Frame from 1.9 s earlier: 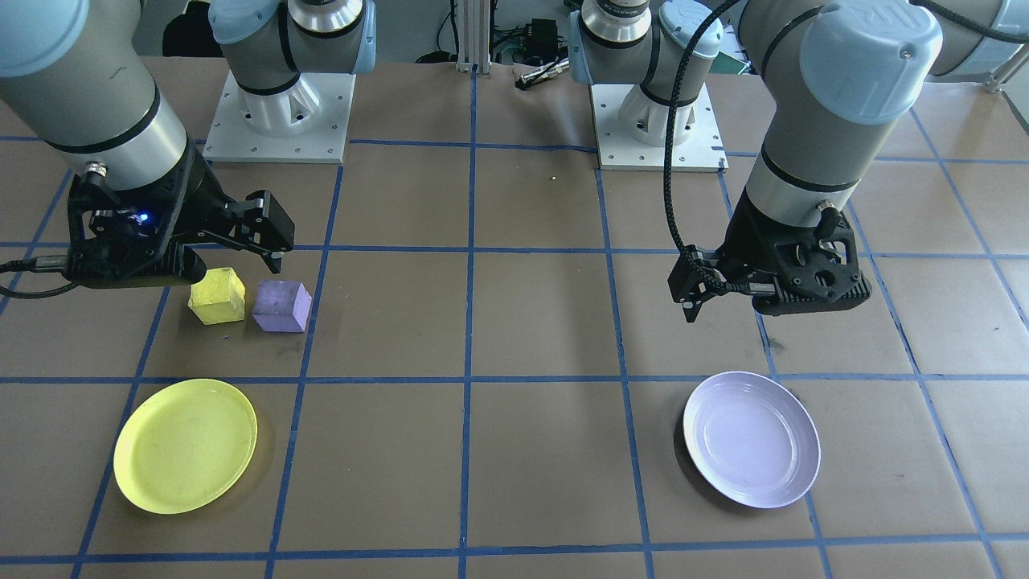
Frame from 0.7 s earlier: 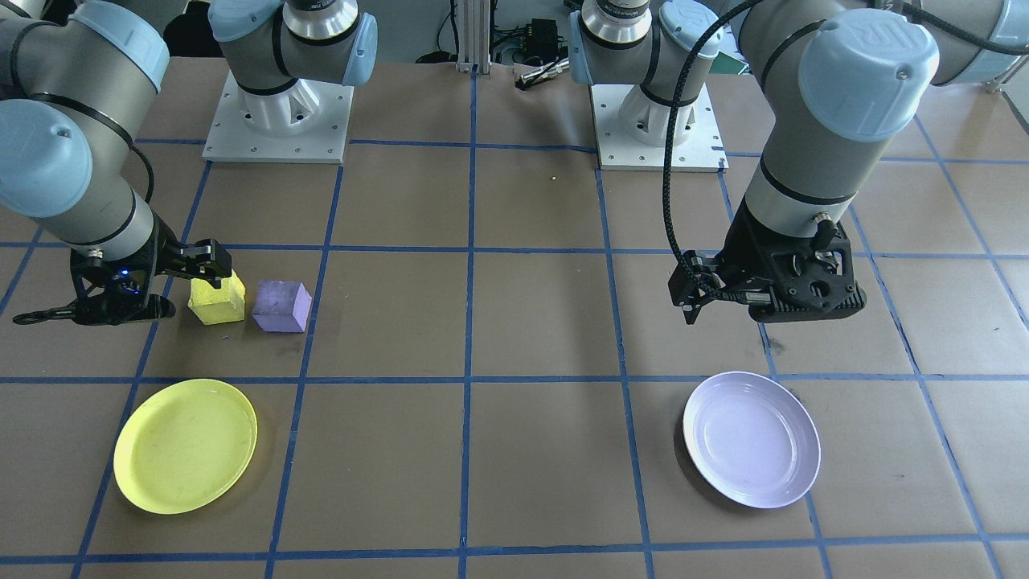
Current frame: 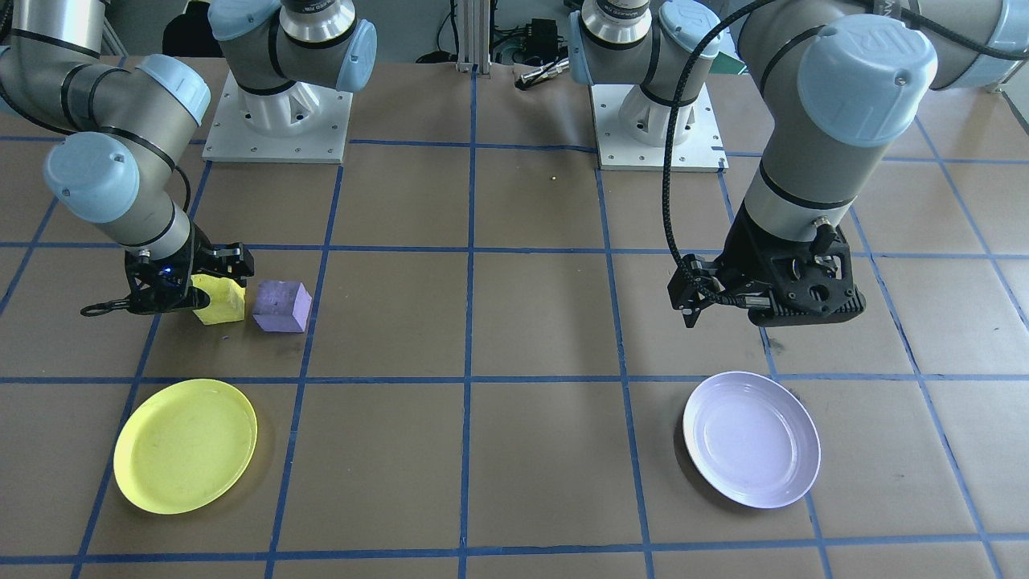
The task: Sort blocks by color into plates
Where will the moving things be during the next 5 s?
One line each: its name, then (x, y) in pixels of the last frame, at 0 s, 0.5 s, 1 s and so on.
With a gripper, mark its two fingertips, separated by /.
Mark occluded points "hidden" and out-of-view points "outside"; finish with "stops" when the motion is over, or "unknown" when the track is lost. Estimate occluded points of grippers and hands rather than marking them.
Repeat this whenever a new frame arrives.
yellow block: (217, 296) (218, 297) (218, 298) (208, 304) (176, 325) (158, 393) (147, 450) (166, 449) stops
left gripper: (243, 286)/(199, 302) (243, 287)/(201, 304) (243, 289)/(202, 305) (230, 294)/(190, 310) (194, 313)/(155, 331) (180, 380)/(134, 404) (171, 437)/(119, 463) (194, 429)/(140, 450) (230, 370)/(156, 395) (269, 324)/(197, 347) (300, 302)/(246, 319)

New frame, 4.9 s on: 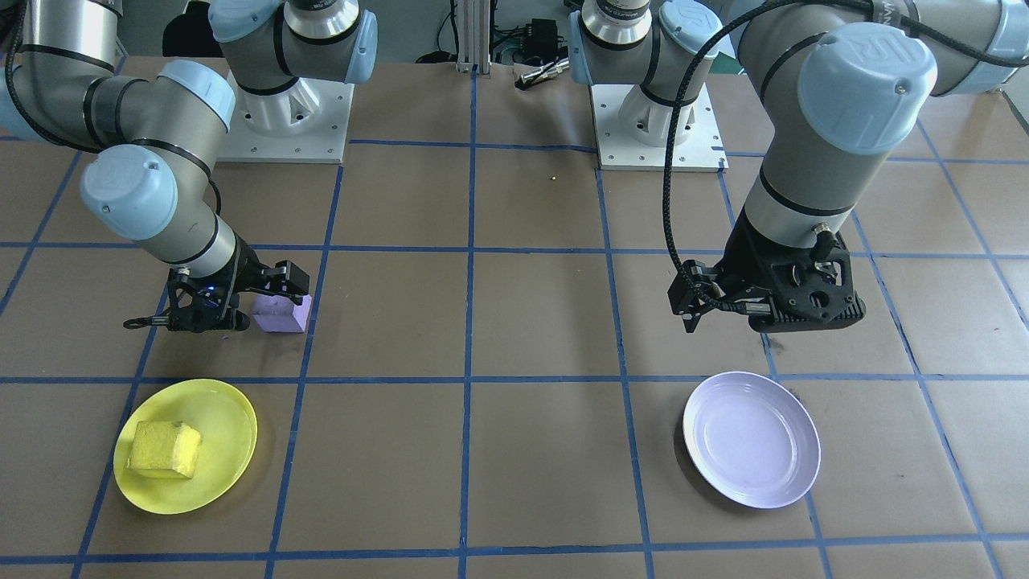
purple block: (281, 306) (280, 308) (279, 311) (296, 325) hidden hidden hidden hidden (513, 339) stops
left gripper: (301, 301)/(244, 318) (300, 304)/(249, 322) (300, 308)/(254, 326) (327, 319)/(281, 336) (415, 319)/(365, 333) (502, 320)/(449, 331) (512, 328)/(457, 337) (480, 339)/(427, 349) (449, 350)/(396, 360) (299, 340)/(237, 350) (203, 330)/(131, 340)
right gripper: (690, 331)/(772, 326) (691, 334)/(772, 328) (691, 336)/(772, 330) (691, 336)/(772, 330) (691, 336)/(772, 330) (691, 336)/(772, 330) (687, 336)/(765, 331) (679, 336)/(755, 334) (672, 336)/(745, 336) (594, 312)/(662, 323) (530, 298)/(595, 317)

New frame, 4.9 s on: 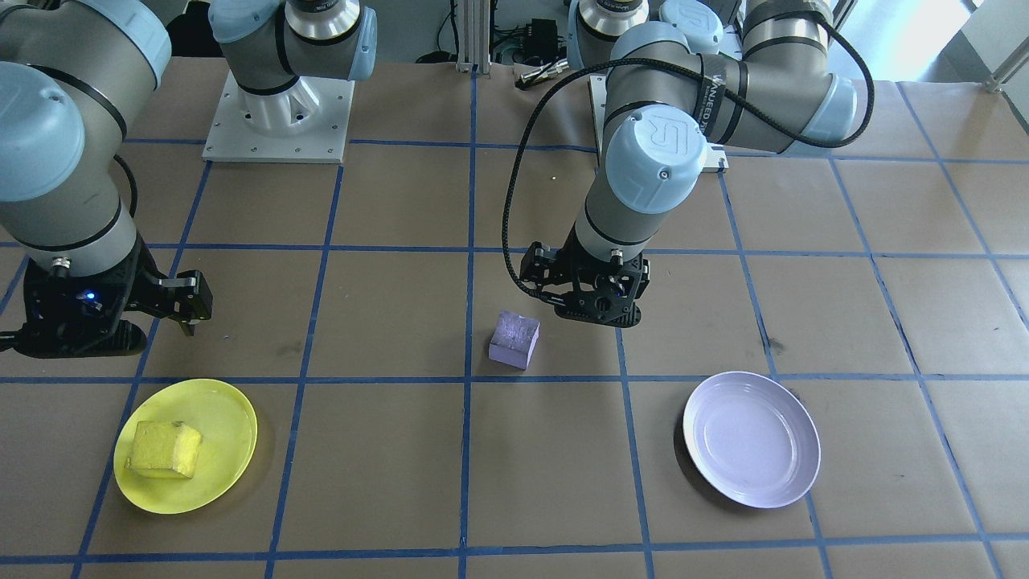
purple block: (513, 339) (513, 339) (513, 339) (513, 339) (515, 340) (529, 346) (544, 352) (606, 372) (691, 399) (775, 426) (748, 417)
left gripper: (191, 333)/(122, 343) (233, 323)/(154, 333) (267, 309)/(180, 321) (283, 289)/(191, 304) (299, 270)/(203, 286) (311, 255)/(216, 270) (324, 240)/(230, 254) stops
right gripper: (537, 294)/(603, 314) (513, 309)/(575, 325) (496, 321)/(554, 335) (495, 328)/(546, 341) (495, 335)/(540, 346) (509, 339)/(555, 352) (523, 343)/(569, 358) (587, 361)/(635, 380) (674, 386)/(724, 409) (761, 410)/(812, 437) (769, 396)/(841, 422)

